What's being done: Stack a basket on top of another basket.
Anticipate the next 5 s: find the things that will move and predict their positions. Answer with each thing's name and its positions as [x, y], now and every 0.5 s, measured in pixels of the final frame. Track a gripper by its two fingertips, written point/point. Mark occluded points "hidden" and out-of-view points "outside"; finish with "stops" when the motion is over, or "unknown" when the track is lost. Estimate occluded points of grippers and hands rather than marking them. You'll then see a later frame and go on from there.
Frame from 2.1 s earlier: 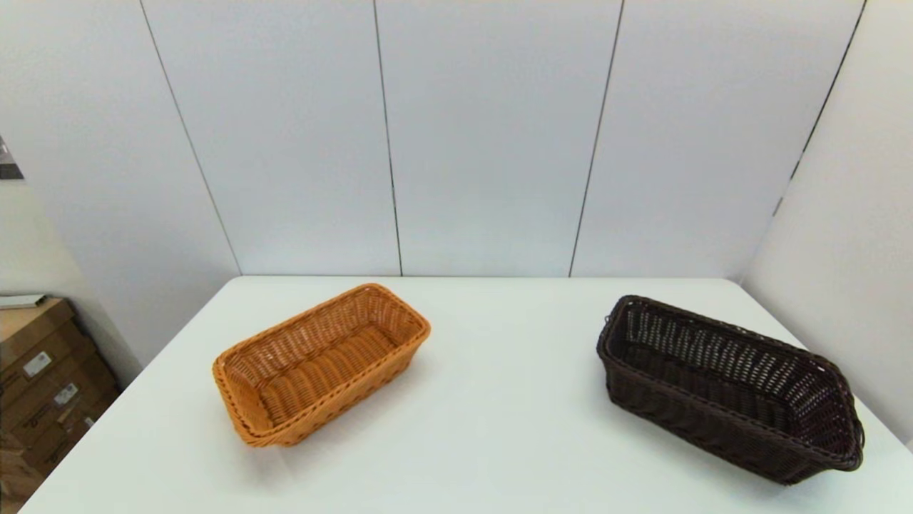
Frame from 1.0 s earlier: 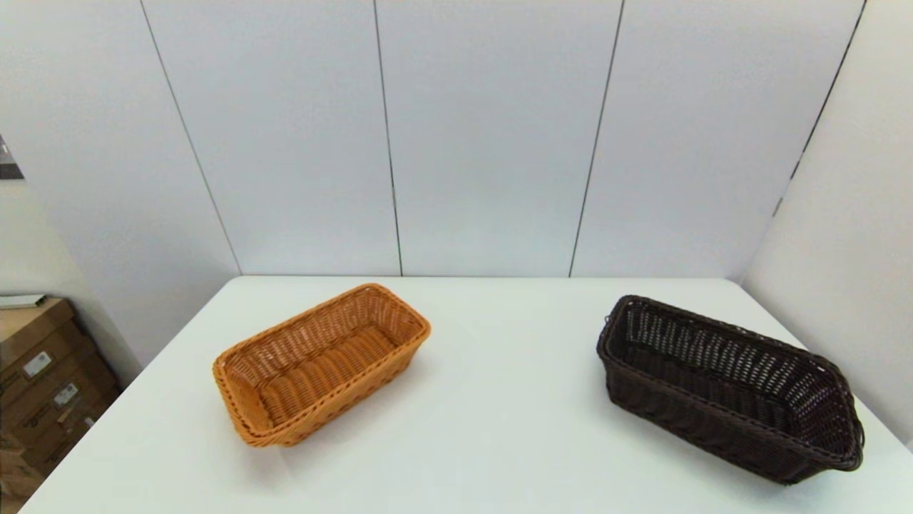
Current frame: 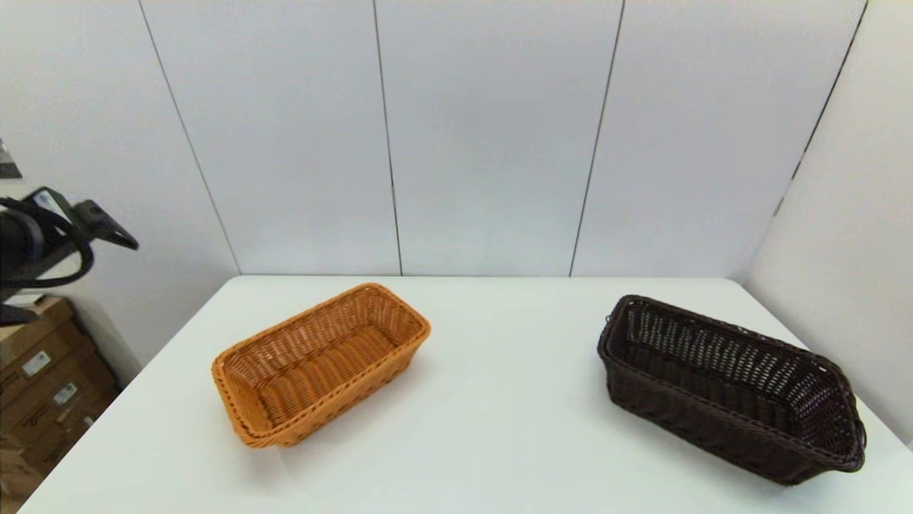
orange wicker basket: [322, 364] [322, 364] [322, 364] [322, 364] [322, 364] [325, 364] [331, 355] [327, 334] [324, 267] [404, 281] [464, 316]
robot's left gripper: [44, 317]/[137, 249] [132, 402]/[215, 341] [162, 428]/[240, 373] [191, 434]/[259, 385] [208, 441]/[273, 395] [236, 433]/[278, 402] [258, 411]/[266, 405] [247, 372]/[254, 365] [233, 303]/[240, 297] [314, 305]/[321, 301] [372, 326]/[379, 324]

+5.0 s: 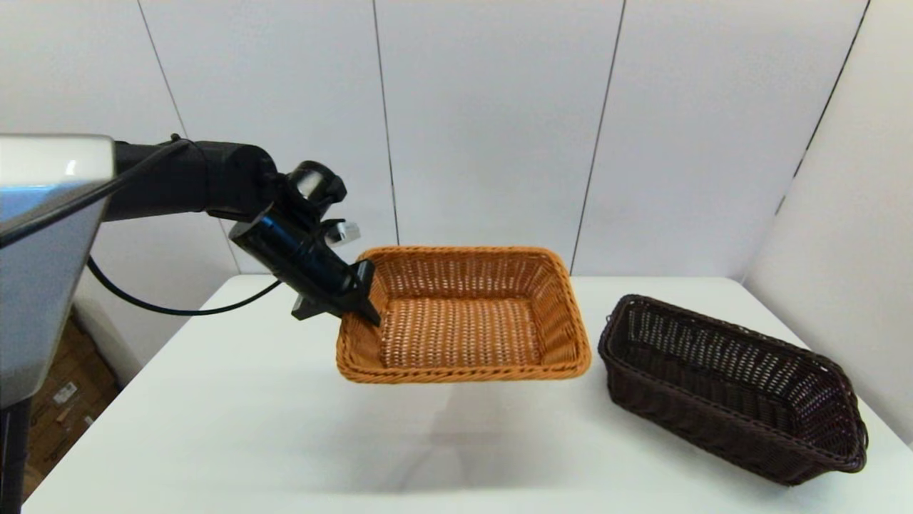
orange wicker basket: [464, 316] [466, 358] [470, 364] [473, 366] [476, 368] stops
robot's left gripper: [372, 326]/[379, 324] [380, 363]/[387, 361] [387, 374]/[394, 372] [389, 374]/[396, 372] [392, 375]/[400, 373] [388, 376]/[403, 371] [342, 337]/[380, 320] [220, 273]/[282, 243] outside outside outside

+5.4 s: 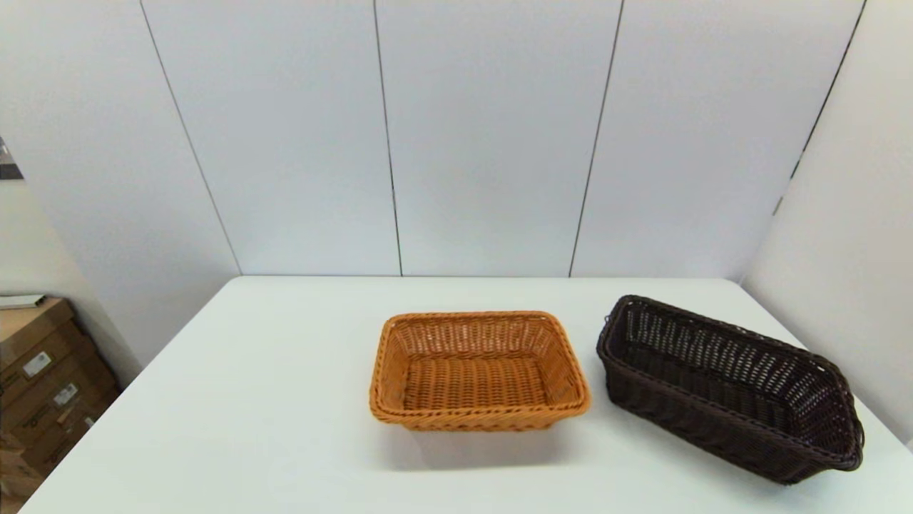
robot's right gripper: outside outside outside outside outside outside [851, 297]/outside [824, 358]/outside [803, 404]/[897, 452] [792, 420]/[879, 469] [769, 412]/[848, 457]

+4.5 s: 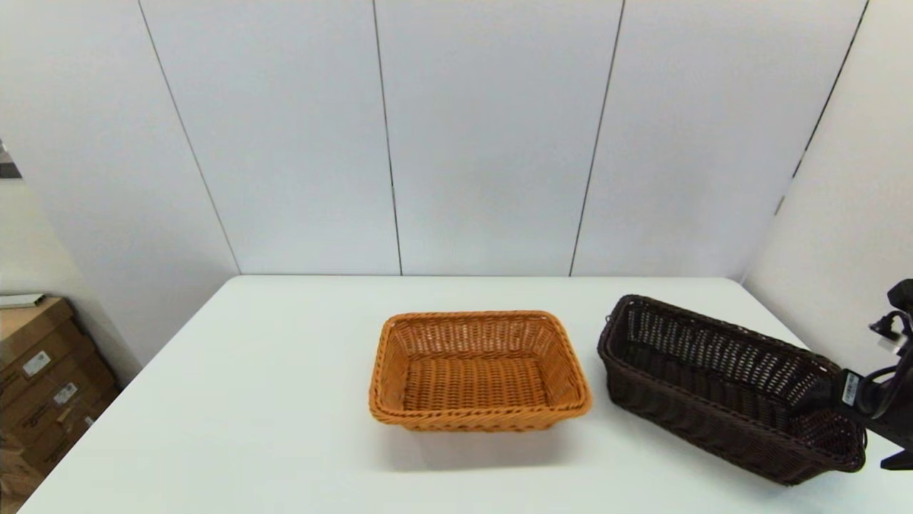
dark brown wicker basket: [729, 388] [729, 388] [729, 388] [729, 388] [729, 386] [757, 347] [783, 295] [720, 248] [585, 214] [516, 243] [483, 293]
robot's right gripper: [794, 420]/[882, 470] [770, 413]/[849, 459] [770, 406]/[846, 448] [790, 417]/[836, 444] [807, 427]/[817, 433] [851, 384]/[861, 391] [907, 328]/outside [831, 271]/[839, 278] [692, 235]/[700, 241] [609, 250]/[618, 254] [572, 294]/[580, 296]

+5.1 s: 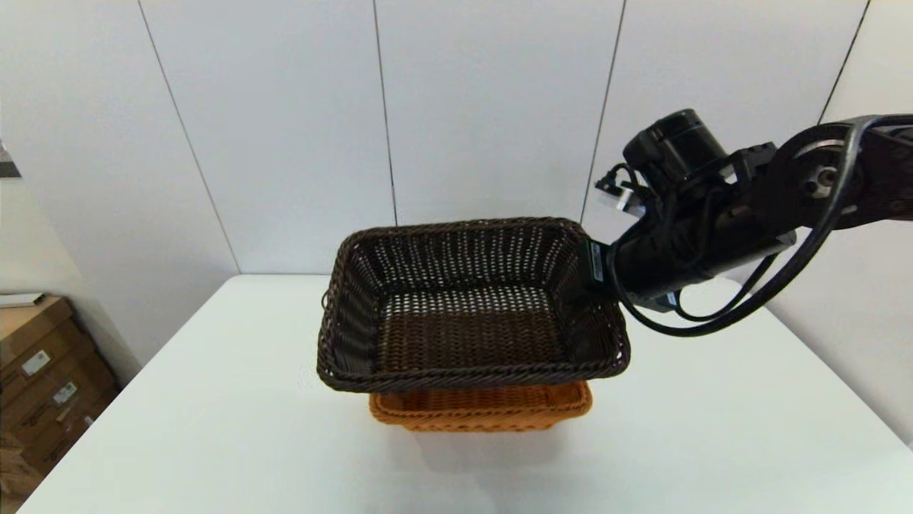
dark brown wicker basket: [474, 307] [473, 318] [475, 323] [475, 331] [474, 338] [477, 340] stops
robot's right gripper: [566, 303]/[575, 305] [561, 314]/[568, 316] [555, 320]/[562, 322] [553, 327]/[560, 329] [551, 335]/[558, 337] [555, 338]/[562, 340] [555, 340]/[562, 343] [545, 334]/[576, 346] [605, 246]/[651, 268] [825, 151]/outside outside

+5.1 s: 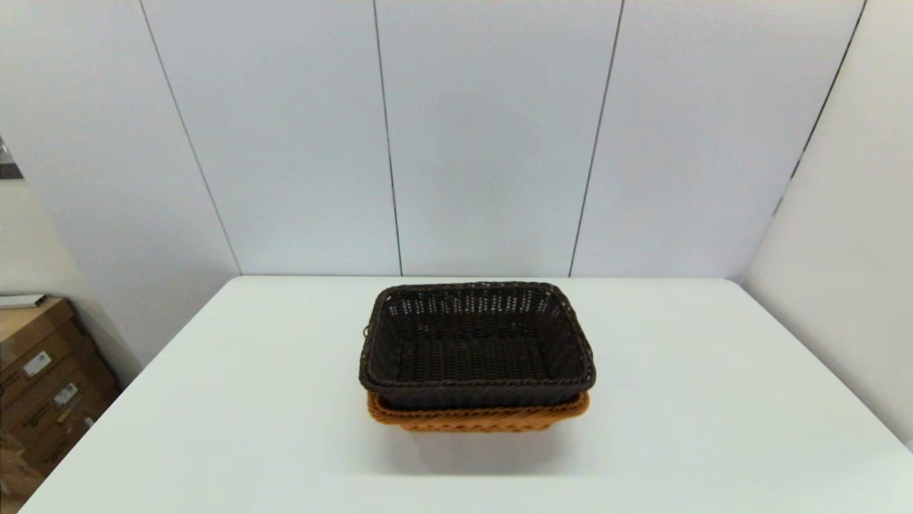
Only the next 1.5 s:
robot's right gripper: outside outside outside/[131, 19] outside

